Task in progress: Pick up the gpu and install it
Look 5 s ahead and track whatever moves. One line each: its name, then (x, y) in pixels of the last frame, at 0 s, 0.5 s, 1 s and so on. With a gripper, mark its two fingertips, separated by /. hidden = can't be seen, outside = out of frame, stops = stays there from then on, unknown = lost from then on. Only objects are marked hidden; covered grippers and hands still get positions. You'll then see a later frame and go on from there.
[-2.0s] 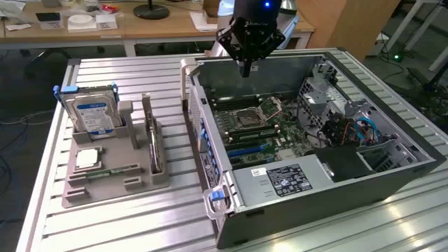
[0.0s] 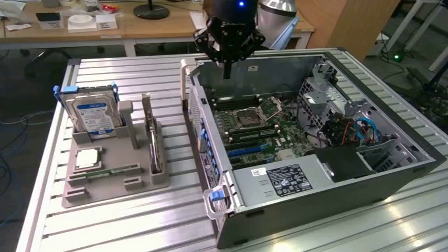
gripper: (226, 77)/(226, 77) (215, 78)/(215, 78) (204, 79)/(204, 79) (193, 80)/(193, 80) (182, 81)/(181, 81) (170, 82)/(170, 82) (158, 83)/(158, 83) (146, 84)/(146, 84) (138, 84)/(138, 84) stops

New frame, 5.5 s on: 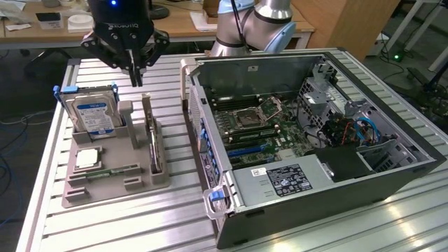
gripper: (138, 84)/(138, 84) (143, 84)/(132, 85) (148, 83)/(127, 85) (150, 83)/(125, 84) (150, 84)/(125, 86) (151, 87)/(126, 90) (151, 91)/(127, 94) (152, 95)/(127, 98) (152, 99)/(128, 102) (153, 103)/(129, 106) (154, 108)/(130, 111)

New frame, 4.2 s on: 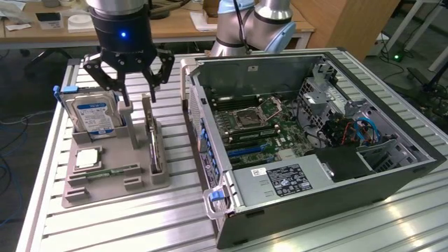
gripper: (152, 100)/(129, 103) (153, 104)/(130, 107) (154, 109)/(130, 113) (154, 113)/(131, 116) (156, 116)/(130, 120) (157, 118)/(130, 122) (157, 121)/(131, 124) (158, 124)/(132, 127) (160, 126)/(134, 130) (160, 129)/(135, 133) (161, 133)/(137, 136)

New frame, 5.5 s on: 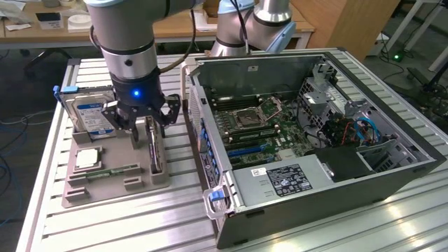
gripper: (162, 136)/(138, 139) (163, 138)/(139, 141) (163, 140)/(139, 143) (164, 143)/(140, 146) (164, 145)/(141, 148) (164, 147)/(141, 151) stops

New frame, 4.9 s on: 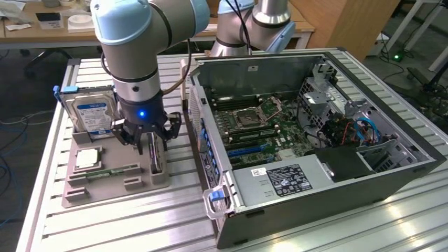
graphics card: (153, 141) (153, 141) (153, 141) (153, 141) (152, 141) (152, 141) (152, 141) (152, 141) (151, 139) (150, 134) (149, 127)
gripper: (164, 149)/(142, 152) (163, 150)/(144, 152) (159, 151)/(148, 152) (159, 151)/(148, 152) (159, 151)/(148, 152) (158, 151)/(149, 152) (158, 151)/(149, 152) (158, 151)/(149, 152) (157, 149)/(149, 150) (156, 143)/(148, 144) (155, 137)/(147, 138)

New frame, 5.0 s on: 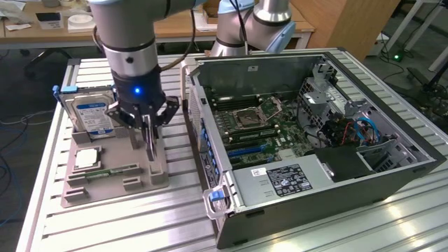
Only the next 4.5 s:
graphics card: (149, 127) (148, 120) (146, 113) (145, 104) (143, 95) (141, 85) (139, 74) (137, 64) (140, 58) (152, 57)
gripper: (155, 137)/(147, 138) (154, 130)/(145, 131) (153, 123)/(144, 124) (152, 115)/(142, 116) (151, 106)/(141, 107) (149, 97)/(139, 98) (148, 88)/(137, 88) (146, 77)/(135, 78) (146, 72)/(135, 73) (159, 72)/(148, 72)

